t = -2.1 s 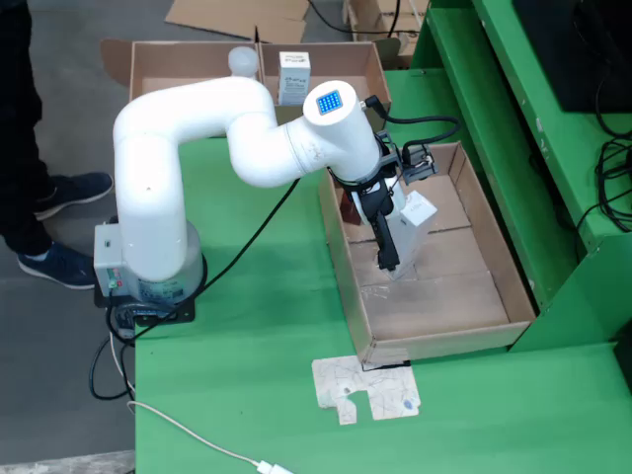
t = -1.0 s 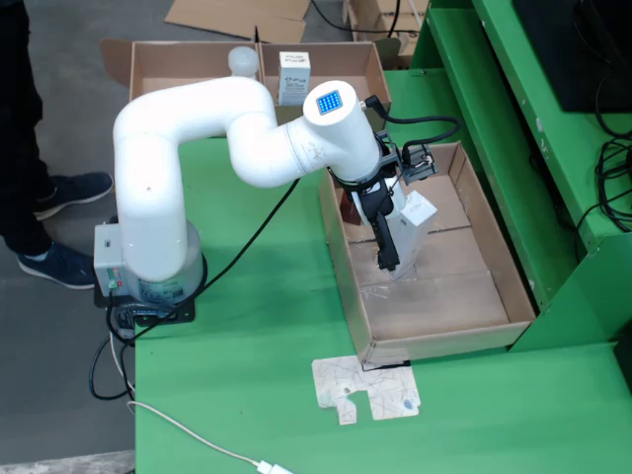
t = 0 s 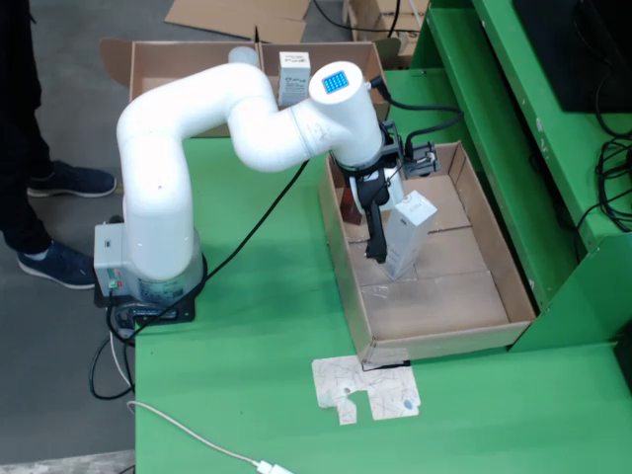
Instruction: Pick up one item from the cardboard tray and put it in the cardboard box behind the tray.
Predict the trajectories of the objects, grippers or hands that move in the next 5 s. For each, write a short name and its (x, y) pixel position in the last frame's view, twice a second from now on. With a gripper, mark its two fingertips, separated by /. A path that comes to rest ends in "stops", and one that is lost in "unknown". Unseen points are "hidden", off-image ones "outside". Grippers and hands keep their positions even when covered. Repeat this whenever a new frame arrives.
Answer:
black two-finger gripper: (377, 261)/(384, 215) (370, 248)/(378, 203) (368, 231)/(374, 186) (367, 220)/(373, 176) (362, 212)/(369, 169) (358, 203)/(366, 160) (357, 194)/(364, 152) (358, 188)/(364, 147) (361, 188)/(366, 146) (362, 192)/(368, 150) (363, 196)/(369, 154)

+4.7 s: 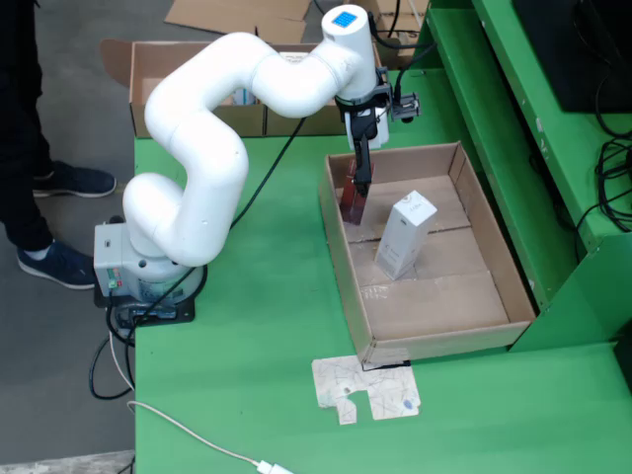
black two-finger gripper: (362, 195)/(368, 153) (363, 197)/(369, 155) (364, 198)/(369, 157) (364, 200)/(369, 159) (360, 201)/(367, 160) (359, 202)/(366, 162) (359, 203)/(366, 162) (358, 205)/(365, 165) (355, 210)/(362, 169) stops

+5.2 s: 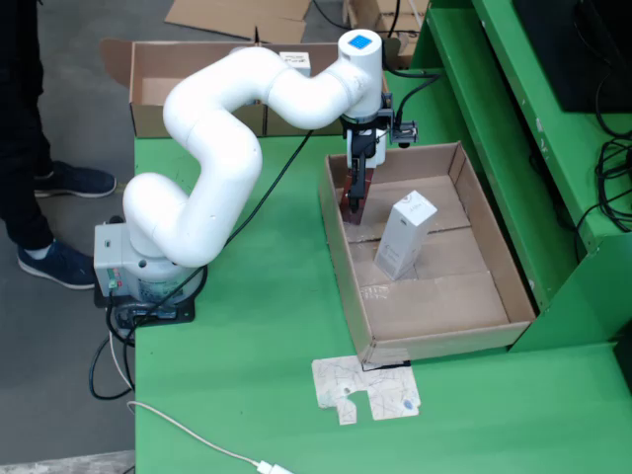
dark red carton: (357, 193) (357, 193) (356, 193) (355, 194) (355, 194) (355, 194) (355, 194) (358, 190) (359, 184) (359, 178) (357, 172)
black two-finger gripper: (354, 210)/(361, 170) (354, 210)/(361, 171) (354, 208)/(360, 175) (354, 201)/(358, 183) (354, 201)/(358, 183) (354, 201)/(358, 183) (354, 201)/(358, 183) (357, 198)/(360, 179) (359, 192)/(362, 173) (359, 186)/(362, 167) (358, 180)/(361, 161)

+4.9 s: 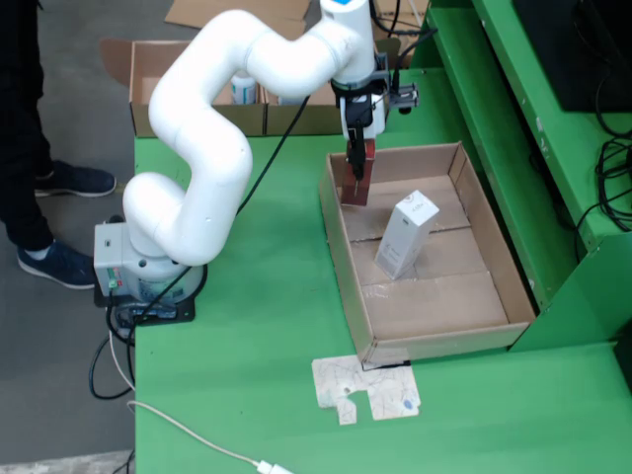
dark red carton: (358, 172) (354, 172) (351, 172) (358, 158) (362, 149) (362, 146) (362, 138) (357, 132) (347, 131) (337, 132) (336, 129)
black two-finger gripper: (358, 180)/(361, 161) (355, 180)/(358, 161) (352, 179)/(355, 160) (358, 167)/(360, 148) (362, 158)/(363, 139) (362, 155)/(363, 136) (362, 148)/(363, 130) (357, 143)/(359, 124) (346, 142)/(349, 123) (334, 143)/(340, 124) (334, 140)/(339, 121)

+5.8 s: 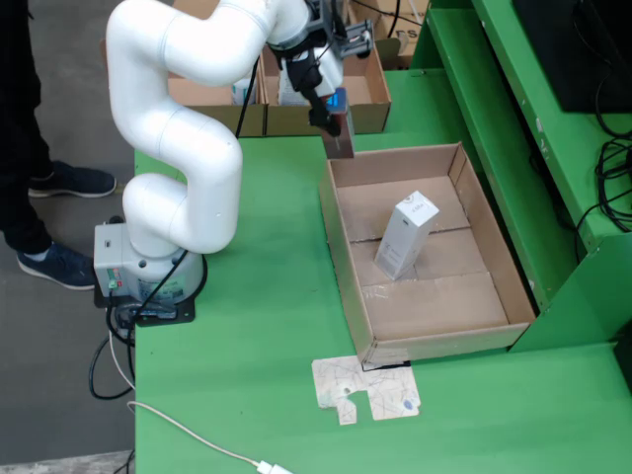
dark red carton: (336, 123) (330, 120) (324, 116) (319, 111) (313, 105) (308, 98) (305, 87) (305, 87) (305, 87) (303, 86) (287, 72)
black two-finger gripper: (334, 135)/(339, 117) (331, 129)/(331, 112) (329, 123)/(324, 107) (326, 117)/(317, 102) (321, 109)/(310, 95) (317, 100)/(305, 87) (316, 88)/(302, 76) (316, 88)/(302, 76) (316, 88)/(302, 76) (314, 87)/(300, 75) (298, 74)/(284, 62)

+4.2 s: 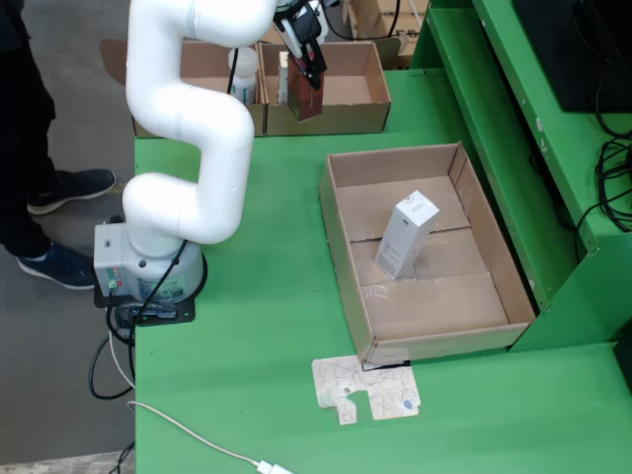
dark red carton: (305, 87) (301, 86) (277, 62) (257, 46) (243, 41) (229, 36) (212, 32) (208, 37) (209, 40) (207, 45) (204, 50)
black two-finger gripper: (316, 88)/(302, 76) (312, 87)/(298, 75) (289, 65)/(274, 54) (270, 49)/(254, 39) (257, 43)/(240, 33) (245, 37)/(226, 28) (228, 33)/(209, 25) (222, 39)/(203, 31) (222, 43)/(203, 35) (221, 50)/(202, 42) (216, 56)/(199, 48)

